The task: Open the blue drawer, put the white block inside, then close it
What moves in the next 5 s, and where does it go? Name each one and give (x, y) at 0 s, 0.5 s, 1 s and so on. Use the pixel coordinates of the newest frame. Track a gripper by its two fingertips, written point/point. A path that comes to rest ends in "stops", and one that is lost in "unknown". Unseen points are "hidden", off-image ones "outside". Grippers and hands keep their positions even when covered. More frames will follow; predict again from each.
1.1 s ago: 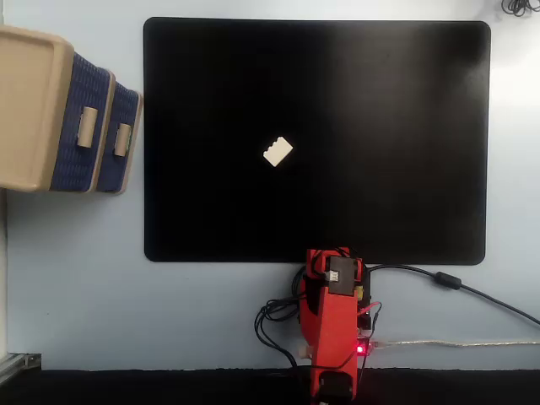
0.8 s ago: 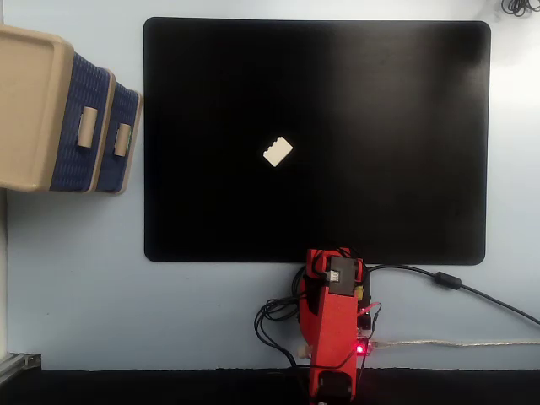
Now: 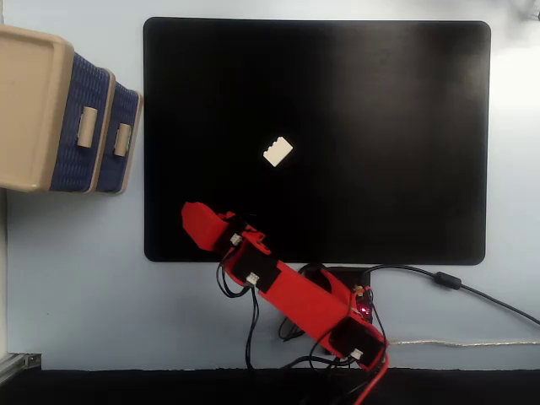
blue drawer with beige handle: (93, 132) (93, 132) (93, 132) (133, 144) (143, 148) stops
white block: (278, 152) (278, 152) (278, 152) (278, 152) (278, 152) (278, 152) hidden hidden hidden (172, 147) (164, 151)
red robot gripper: (185, 203)/(192, 210) (132, 152)/(143, 159) (114, 136)/(127, 144) (165, 148)/(172, 156) (181, 170)/(189, 175) (279, 156)/(285, 165) (279, 127)/(286, 146) (272, 141)/(283, 155) (214, 143)/(232, 156) (160, 142)/(182, 154) (169, 138)/(186, 150)

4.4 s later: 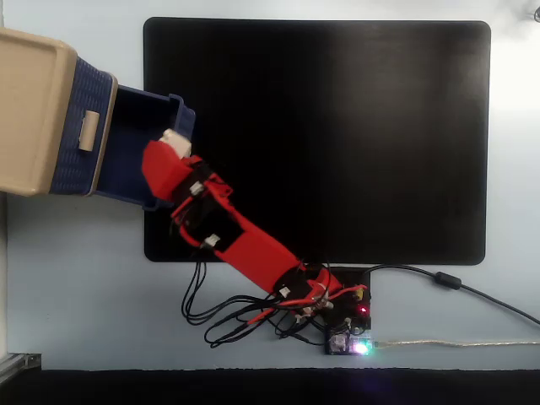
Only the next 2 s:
blue drawer with beige handle: (143, 148) (143, 148) (143, 148) (121, 142) (101, 138)
white block: (174, 146) (165, 151) (157, 155) (134, 152) hidden
red robot gripper: (158, 143)/(181, 154) (167, 138)/(185, 151) (176, 134)/(188, 147) (166, 129)/(177, 143) (207, 110)/(216, 125)

